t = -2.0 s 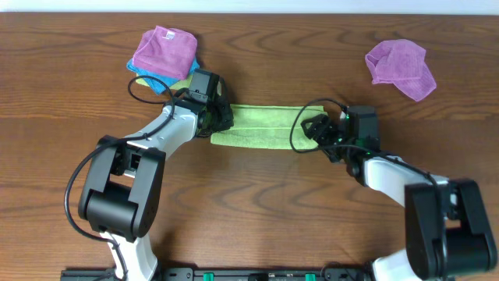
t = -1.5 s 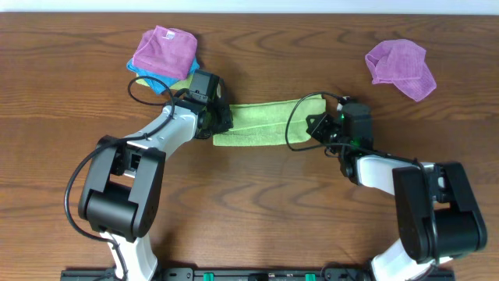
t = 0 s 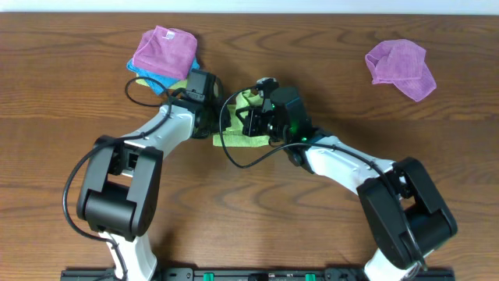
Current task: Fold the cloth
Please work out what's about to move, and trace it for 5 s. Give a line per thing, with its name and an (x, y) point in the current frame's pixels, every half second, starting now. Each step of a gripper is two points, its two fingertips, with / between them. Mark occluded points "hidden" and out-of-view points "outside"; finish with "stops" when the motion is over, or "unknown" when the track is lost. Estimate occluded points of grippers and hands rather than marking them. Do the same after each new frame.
robot's left gripper: (221, 123)/(223, 122) (208, 117)/(209, 116) (197, 111)/(199, 110) (191, 112)/(193, 111) (168, 109)/(178, 104) (163, 124)/(193, 109) (175, 133)/(202, 116) (186, 149)/(210, 130) (198, 159)/(216, 136) (207, 152)/(225, 129) (225, 138)/(232, 129)
robot's right gripper: (237, 113)/(237, 113) (234, 122)/(234, 122) (230, 122)/(230, 122) (212, 122)/(222, 120) (203, 120)/(212, 118) (258, 105)/(287, 103) (312, 147)/(346, 139) (320, 185)/(354, 179) stops

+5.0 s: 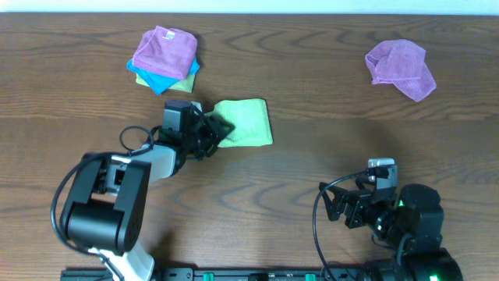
light green cloth: (240, 123) (247, 109) (214, 63) (181, 16) (176, 24) (172, 31) (170, 38) (168, 44) stops
robot's left gripper: (225, 138)/(232, 129) (238, 107)/(238, 106) (207, 33)/(207, 32) (171, 5)/(171, 4) (166, 11)/(166, 11) (164, 38)/(165, 37) (160, 57)/(160, 56) (151, 63)/(158, 57) (130, 73)/(150, 59) (115, 47)/(136, 31) (145, 19)/(145, 19)

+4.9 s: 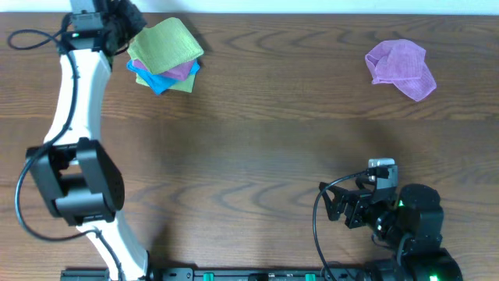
robot's left gripper: (138, 16)/(138, 16) (159, 45)/(159, 44) (161, 51)/(162, 51) (139, 41)/(166, 22) (121, 54)/(155, 39) (80, 77)/(126, 66) (100, 111)/(141, 102) (114, 168)/(153, 159) (121, 198)/(159, 190) (123, 208)/(163, 204) (123, 208)/(163, 205)

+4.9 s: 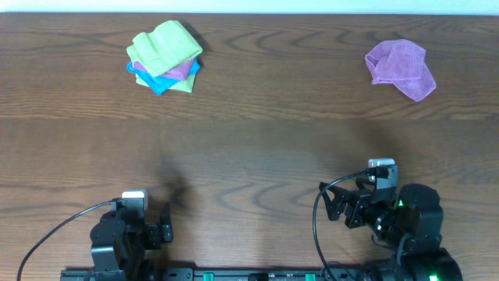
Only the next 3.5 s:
robot's right gripper: (321, 185)/(355, 181) (321, 185)/(355, 181) (325, 182)/(359, 179) (331, 189)/(369, 179) (346, 186)/(387, 180) (354, 183)/(396, 183) stops

